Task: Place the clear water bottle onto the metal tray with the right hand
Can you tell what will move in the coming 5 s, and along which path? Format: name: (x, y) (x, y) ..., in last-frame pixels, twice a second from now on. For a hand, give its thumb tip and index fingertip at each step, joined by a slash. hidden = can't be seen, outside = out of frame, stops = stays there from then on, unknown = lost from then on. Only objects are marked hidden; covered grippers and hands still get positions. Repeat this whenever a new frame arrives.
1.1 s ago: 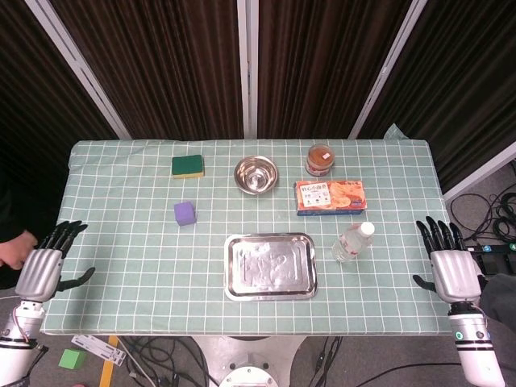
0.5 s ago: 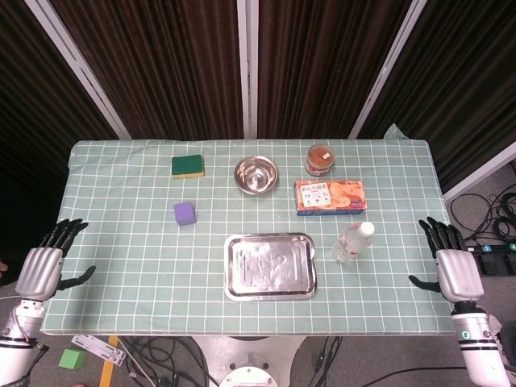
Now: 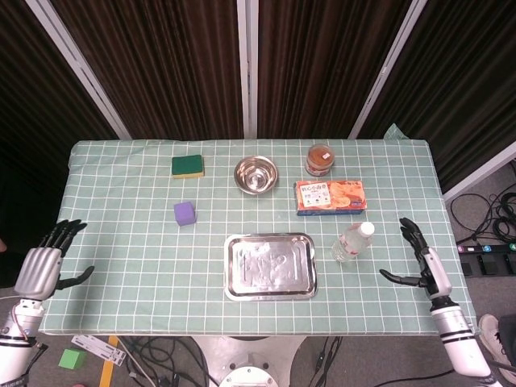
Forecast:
clear water bottle: (352, 242) (352, 242) (353, 243) (347, 235) (342, 222) (354, 220) (344, 225) (336, 229) (321, 229) (296, 239) (282, 255)
green cube: (72, 359) (72, 359) (72, 360) (66, 367) (58, 376) (58, 376) (58, 376) (58, 376) (78, 369) (119, 360) (149, 365)
right robot hand: (381, 271)/(401, 219) (346, 266)/(363, 216) (337, 255)/(348, 221) (328, 242)/(335, 217) (322, 231)/(330, 204) (333, 228)/(341, 202) (325, 233)/(332, 208) (317, 237)/(323, 213) (303, 237)/(307, 210) (280, 247)/(283, 221) (267, 263)/(270, 238)

